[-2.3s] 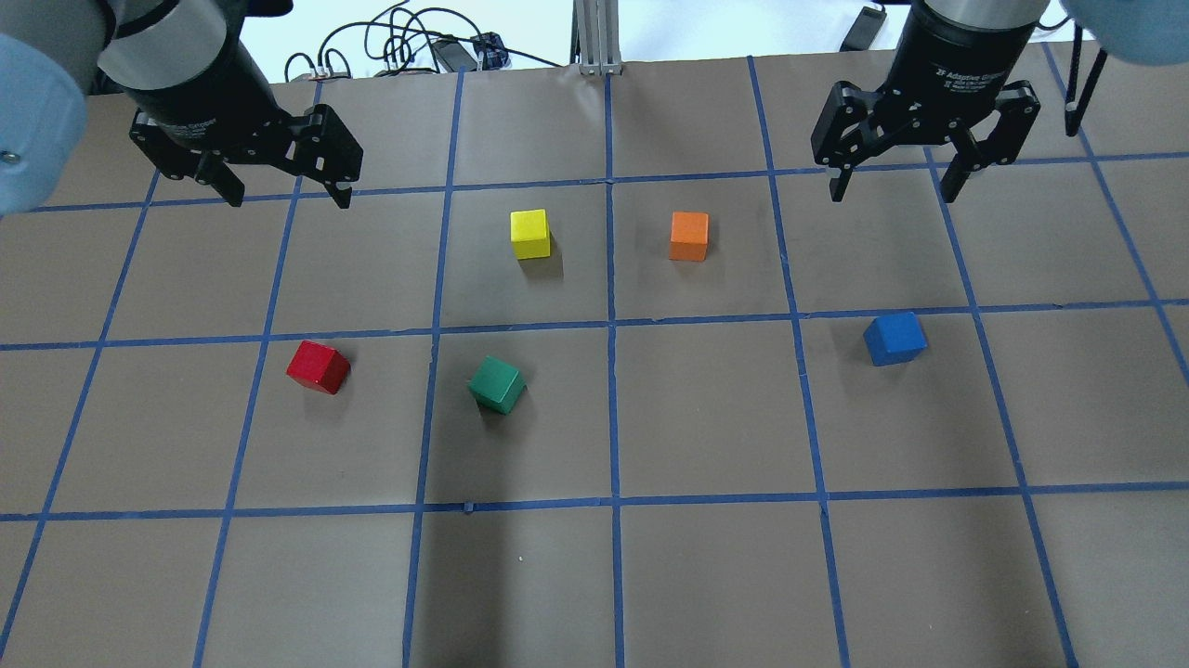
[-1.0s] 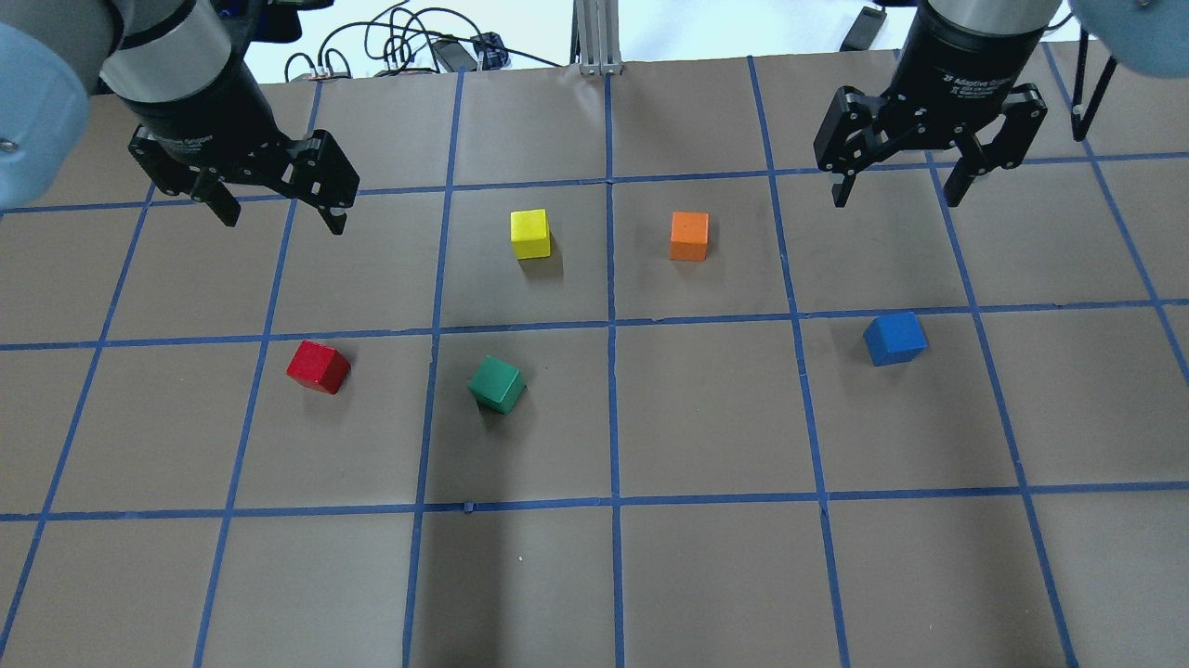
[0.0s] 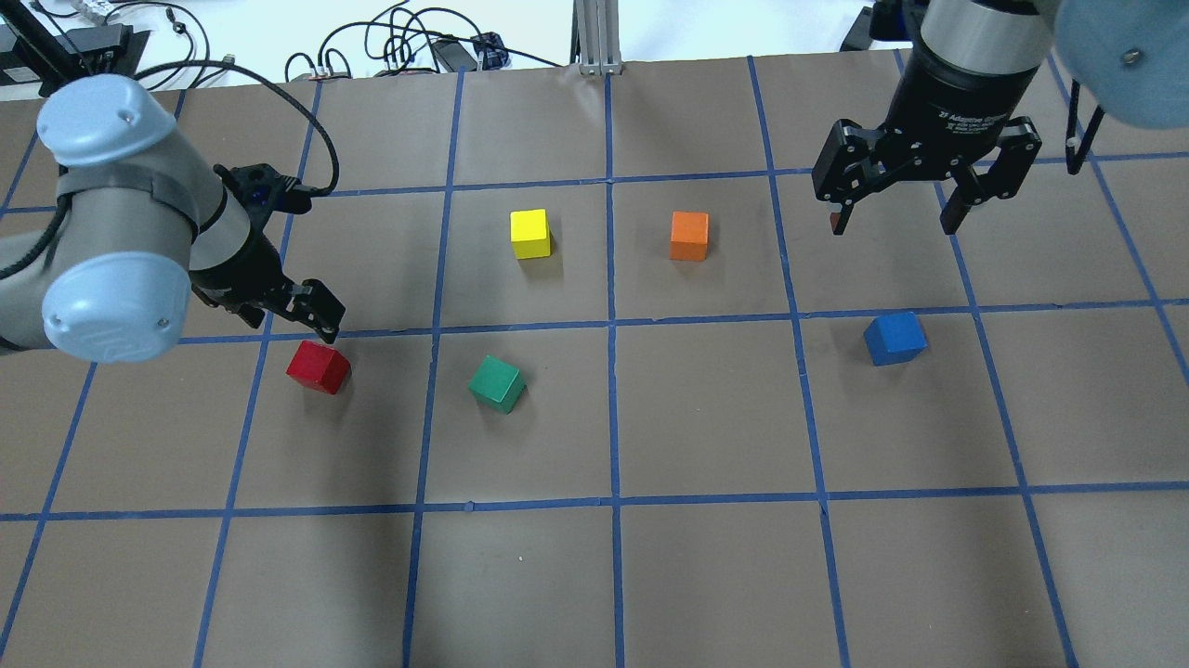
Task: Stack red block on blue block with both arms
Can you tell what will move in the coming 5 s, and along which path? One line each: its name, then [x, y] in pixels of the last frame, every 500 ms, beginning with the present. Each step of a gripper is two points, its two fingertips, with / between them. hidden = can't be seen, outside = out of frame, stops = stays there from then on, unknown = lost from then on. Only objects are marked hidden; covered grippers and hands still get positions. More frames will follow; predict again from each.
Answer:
red block: [318, 367] [318, 367] [318, 367] [318, 367] [338, 343] [439, 334] [547, 325] [605, 321] stops
robot's left gripper: [262, 322]/[331, 336] [272, 360]/[334, 375] [283, 360]/[343, 375] [292, 361]/[344, 373] [314, 345]/[349, 351] [446, 296]/[486, 294] [566, 318]/[604, 311] [591, 325]/[628, 318] [541, 281]/[602, 275] [402, 231]/[476, 228] [287, 228]/[372, 233]
robot's right gripper: [839, 228]/[940, 229] [838, 234]/[939, 234] [838, 239]/[938, 239] [837, 244]/[938, 245] [837, 247]/[937, 248] [836, 251]/[936, 252] [836, 248]/[936, 248] [837, 246]/[936, 246] [861, 253]/[961, 249] [860, 252]/[960, 247] [765, 238]/[854, 232]

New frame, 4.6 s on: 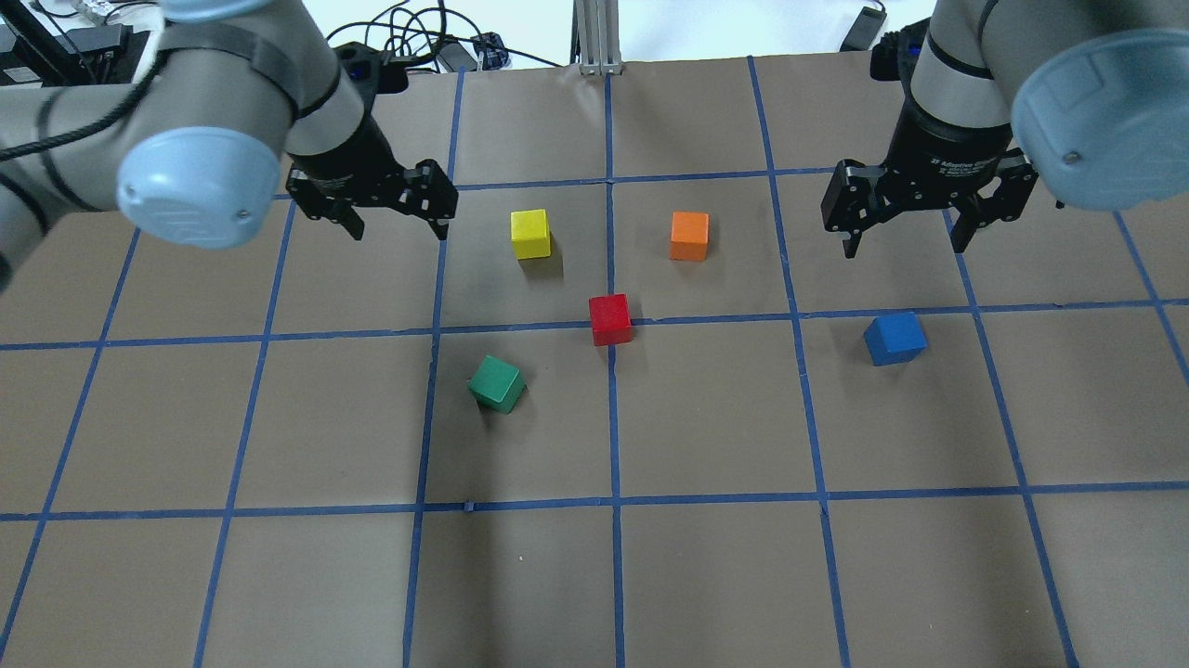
red block: [609, 319] [609, 319] [609, 319] [609, 319] [609, 319] [609, 319] [609, 319] [609, 317] [687, 269] [762, 231] [853, 254]
robot's left gripper: [365, 232]/[442, 231] [271, 221]/[359, 227] [232, 184]/[329, 191] [237, 182]/[335, 181] [241, 193]/[338, 191] [242, 209]/[339, 208] stops
robot's right gripper: [850, 250]/[949, 246] [725, 238]/[810, 230] [644, 260]/[719, 253] [610, 284]/[679, 278] [593, 301]/[659, 294] [575, 316]/[640, 311] [577, 326]/[639, 320] [591, 326]/[629, 323] [634, 275]/[675, 275] [747, 234]/[791, 237] [838, 262]/[885, 262]

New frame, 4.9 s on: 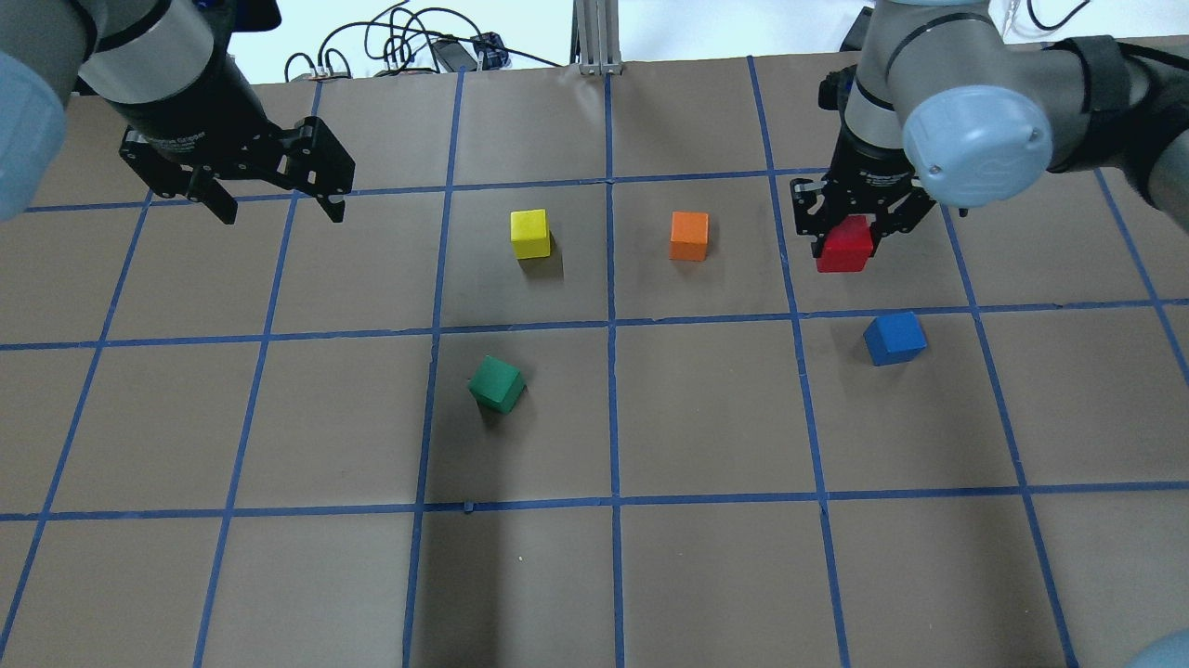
red block: [843, 245] [891, 289] [913, 313] [915, 321] stops
robot's right gripper: [820, 253]/[867, 253] [881, 300]/[926, 297] [887, 320]/[930, 315] [894, 329]/[935, 322] [891, 339]/[932, 332] [890, 338]/[931, 331] [885, 338]/[942, 327] [889, 322]/[960, 310] [898, 284]/[979, 274] [836, 248]/[932, 240] [811, 255]/[908, 246]

